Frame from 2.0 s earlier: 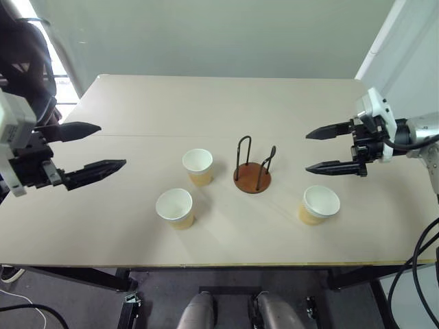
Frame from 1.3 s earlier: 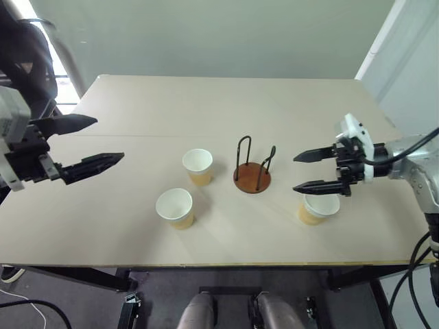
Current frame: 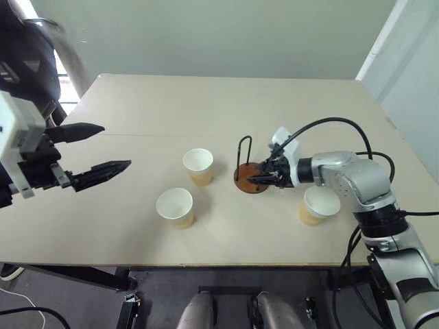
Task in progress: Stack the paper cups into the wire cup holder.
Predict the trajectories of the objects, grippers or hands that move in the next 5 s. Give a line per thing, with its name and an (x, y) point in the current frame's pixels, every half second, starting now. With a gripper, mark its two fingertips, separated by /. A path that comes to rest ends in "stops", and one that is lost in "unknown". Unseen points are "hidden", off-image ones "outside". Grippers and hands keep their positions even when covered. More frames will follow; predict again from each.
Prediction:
wire cup holder with wooden base: (254, 167) (255, 169) (246, 219) (241, 213) stops
yellow and white paper cup: (318, 206) (318, 206) (315, 206) (316, 206) (317, 206) (317, 206) (317, 206) (317, 206) (317, 206) (307, 191) (259, 172)
left gripper: (105, 128)/(132, 162) (104, 128)/(131, 162) (119, 147)/(134, 187) (127, 158)/(140, 198) (129, 160)/(142, 201) (138, 159)/(149, 199) (151, 160)/(159, 200) (156, 165)/(162, 205) (152, 166)/(160, 206) (147, 170)/(158, 210) (147, 176)/(157, 216)
right gripper: (254, 167)/(247, 179) (255, 169)/(253, 173) (256, 219)/(254, 224) (254, 210)/(256, 227) (258, 202)/(265, 232) (291, 191)/(301, 227) (321, 197)/(332, 235) (314, 204)/(321, 234) (316, 209)/(315, 221) (313, 193)/(308, 203) (274, 173)/(268, 186)

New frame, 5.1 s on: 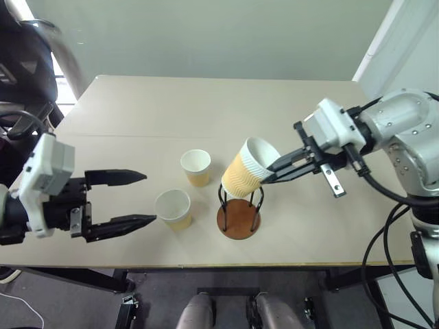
wire cup holder with wooden base: (240, 210) (240, 210) (240, 210) (240, 210) (240, 210) (244, 213) (241, 212) (242, 212) (246, 213) (251, 215) (256, 216)
yellow and white paper cup: (250, 168) (243, 184) (245, 185) (243, 195) (242, 206) (246, 208) (243, 207) (244, 207) (248, 208) (253, 210) (259, 211)
yellow and white paper cup: (174, 209) (174, 209) (174, 209) (174, 209) (174, 209) (174, 209) (174, 209) (176, 208) (201, 195) (232, 180) (262, 164)
yellow and white paper cup: (197, 167) (195, 168) (195, 168) (195, 168) (195, 168) (199, 168) (195, 168) (197, 168) (201, 168) (206, 168) (211, 168)
left gripper: (147, 177)/(157, 217) (145, 188)/(155, 228) (147, 182)/(156, 226) (143, 181)/(153, 227) (141, 182)/(152, 228) (150, 206)/(155, 245) (175, 208)/(173, 246) (184, 212)/(187, 220) (205, 201)/(208, 210) (232, 185)/(234, 197) (258, 169)/(261, 184)
right gripper: (266, 169)/(260, 182) (255, 186)/(252, 197) (254, 188)/(252, 199) (249, 188)/(254, 203) (244, 188)/(257, 209) (331, 105)/(336, 146) (340, 120)/(340, 160) (355, 130)/(357, 175) (366, 131)/(366, 179) (378, 131)/(374, 184) (390, 132)/(381, 188)

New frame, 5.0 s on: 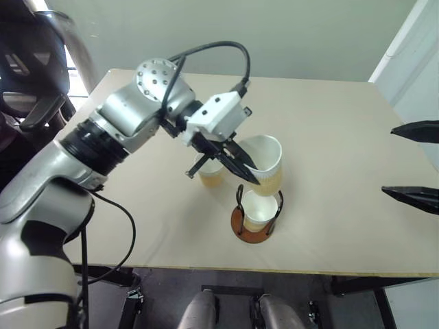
yellow and white paper cup: (262, 164) (265, 182) (261, 189) (262, 197) (263, 203) stops
yellow and white paper cup: (211, 168) (211, 168) (211, 168) (211, 168) (213, 168) (214, 168) (212, 165) (223, 164) (252, 168) (262, 179) (263, 182)
left gripper: (258, 169)/(261, 184) (262, 187)/(262, 200) (258, 194)/(257, 205) (270, 188)/(258, 208) (247, 162)/(231, 192) (213, 154)/(205, 181) (213, 166)/(210, 184) (219, 165)/(222, 177) (242, 168)/(245, 186) (252, 177)/(254, 195) (254, 181)/(255, 198)
right gripper: (390, 132)/(381, 188) (396, 134)/(385, 191) (396, 140)/(384, 196) (397, 141)/(385, 196) (391, 136)/(379, 190) (384, 132)/(374, 186) (383, 133)/(374, 187) (387, 136)/(377, 190) (396, 139)/(386, 195) (402, 141)/(389, 198) (402, 143)/(388, 201)

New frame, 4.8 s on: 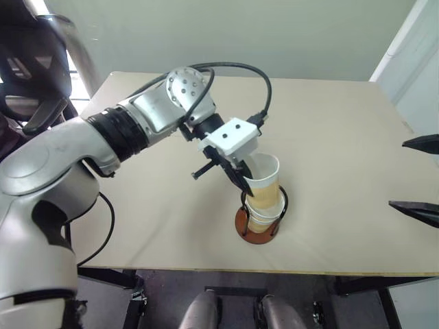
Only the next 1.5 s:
yellow and white paper cup: (262, 181) (265, 184) (262, 192) (259, 200)
left gripper: (253, 180)/(254, 197) (257, 182)/(257, 199) (238, 151)/(235, 178) (219, 121)/(213, 158)
right gripper: (402, 145)/(388, 202) (403, 141)/(387, 199) (395, 141)/(379, 189) (387, 140)/(372, 178)

